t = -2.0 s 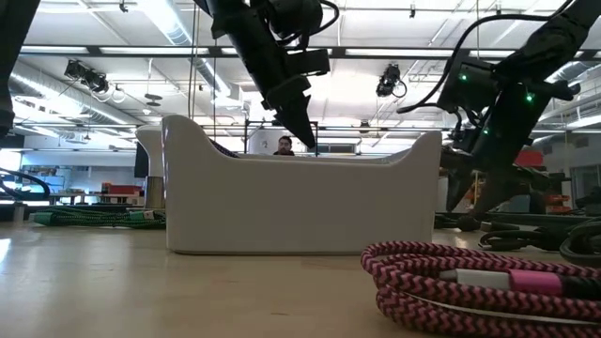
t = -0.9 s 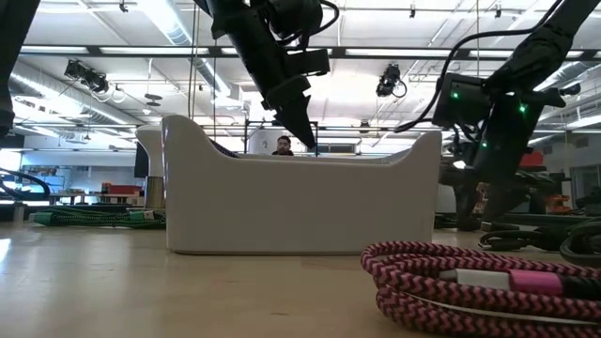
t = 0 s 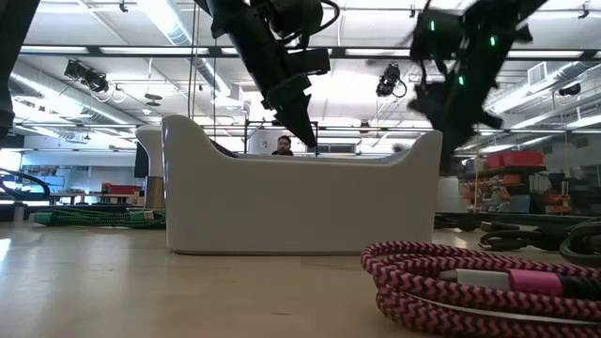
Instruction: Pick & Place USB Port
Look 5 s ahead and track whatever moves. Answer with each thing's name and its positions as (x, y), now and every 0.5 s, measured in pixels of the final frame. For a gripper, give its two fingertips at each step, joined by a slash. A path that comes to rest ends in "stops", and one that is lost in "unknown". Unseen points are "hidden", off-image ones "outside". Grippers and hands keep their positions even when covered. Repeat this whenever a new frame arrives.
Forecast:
dark blue braided cable: (438, 170) (420, 77) (418, 23) (371, 49) (343, 64) hidden hidden hidden hidden hidden hidden
robot's left gripper: (312, 144)/(314, 145) (311, 144)/(312, 146) (311, 144)/(313, 145) (311, 144)/(312, 146) (311, 143)/(313, 145) (311, 144)/(313, 145) (311, 144)/(313, 145) (311, 143)/(312, 144) (297, 131)/(298, 132) (285, 136)/(284, 138) (285, 137)/(284, 138)
robot's right gripper: (435, 162)/(435, 162) (423, 80)/(423, 80) (427, 32)/(427, 32) (373, 45)/(373, 45) (344, 81)/(344, 81) (348, 112)/(347, 113) (349, 108)/(346, 120) (346, 106)/(345, 115) (391, 117)/(395, 118) (429, 184)/(437, 181) (435, 202)/(447, 199)

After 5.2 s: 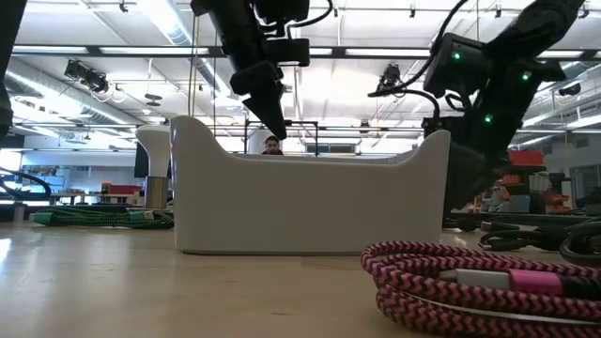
black coiled cable: (454, 222) (454, 222) hidden hidden hidden (356, 77) (358, 91) (362, 115) (349, 103) (325, 131) (326, 131)
robot's right gripper: (444, 211)/(457, 208) (447, 227)/(459, 227) (455, 228)/(455, 228) (416, 167)/(416, 167) (368, 90)/(368, 90) (349, 70)/(349, 70) (353, 103)/(353, 103) (357, 124)/(357, 124) (343, 105)/(343, 105) (317, 132)/(317, 132) (317, 131)/(318, 133)

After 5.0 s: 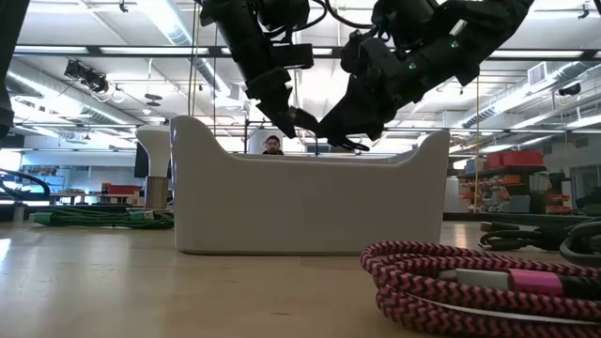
black coiled cable: (531, 238) (531, 238) (531, 238) (531, 238) (531, 238) (531, 238) (531, 238) (531, 238) (531, 238) (528, 236) (478, 163)
robot's right gripper: (317, 131)/(318, 133) (319, 123)/(320, 131) (401, 82)/(398, 92) (545, 69)/(537, 86) outside outside outside/(574, 229) (540, 225)/(519, 230) (553, 248)/(529, 250) (538, 252)/(535, 252) (485, 159)/(484, 159)

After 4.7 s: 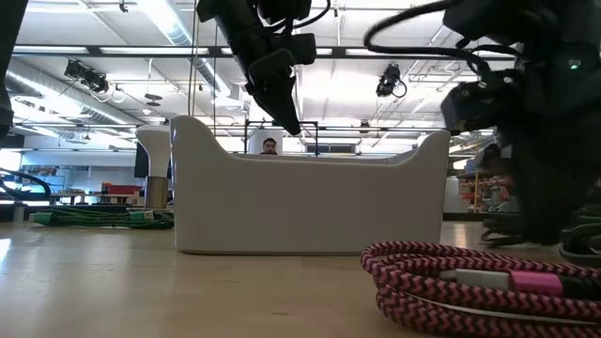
black coiled cable: (533, 232) (441, 116) (375, 130) (320, 143) (315, 147) hidden hidden hidden hidden hidden hidden
robot's left gripper: (297, 133)/(298, 133) (296, 134)/(298, 133) (295, 133)/(297, 134) (294, 132)/(296, 134) (294, 132)/(296, 134) (289, 136)/(290, 137) (265, 137)/(264, 138) (182, 138)/(176, 140) (112, 192)/(100, 200) (128, 221)/(117, 228) (130, 232)/(128, 233)
robot's right gripper: (544, 239)/(541, 239) (434, 121)/(433, 121) (335, 98)/(334, 99) (312, 149)/(312, 149) (307, 150)/(307, 150) (311, 152)/(311, 152) (353, 137)/(353, 136) (370, 146)/(370, 145) (383, 151)/(383, 149) (380, 150)/(381, 148) (375, 148)/(376, 147)

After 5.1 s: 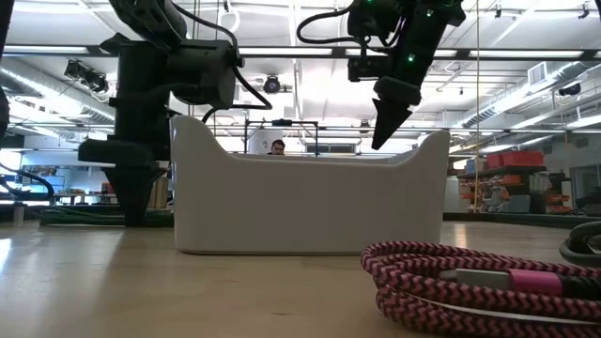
green braided cable: (113, 217) (118, 172) (205, 46) (268, 84) (306, 107) (366, 138) (399, 155) stops
robot's left gripper: (132, 232)/(131, 233) (152, 175)/(152, 175) (247, 26)/(247, 26) (319, 55)/(319, 55) (336, 84)/(336, 83) (323, 99)/(326, 93) (333, 99)/(337, 92) (364, 142)/(368, 138) (384, 145)/(391, 136) (387, 152)/(395, 144) (397, 166)/(402, 159)
robot's right gripper: (375, 148)/(376, 147) (376, 148)/(376, 147) (380, 154)/(381, 152) (390, 160)/(392, 157) (394, 161)/(395, 158) stops

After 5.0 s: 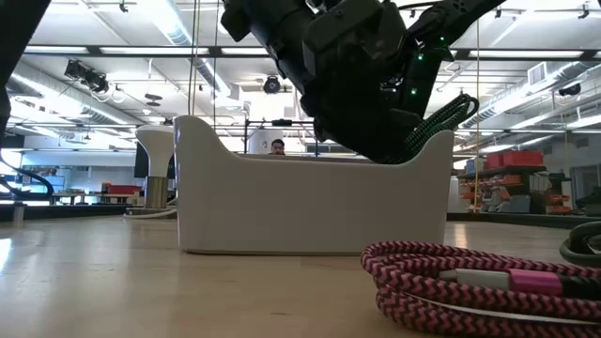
green braided cable: (400, 155) (385, 150) (316, 132) hidden hidden hidden hidden hidden hidden hidden hidden
white plastic bin: (313, 192) (317, 192) (317, 192) (304, 192) (290, 192) stops
robot's left gripper: (397, 166)/(402, 159) (393, 159)/(393, 159) (311, 143)/(311, 142) (296, 149)/(296, 149) (285, 189)/(284, 185) (316, 193)/(318, 189) (365, 170)/(368, 165) (388, 153)/(392, 148) (342, 124)/(342, 118) (156, 90)/(153, 82) (10, 48)/(17, 40)

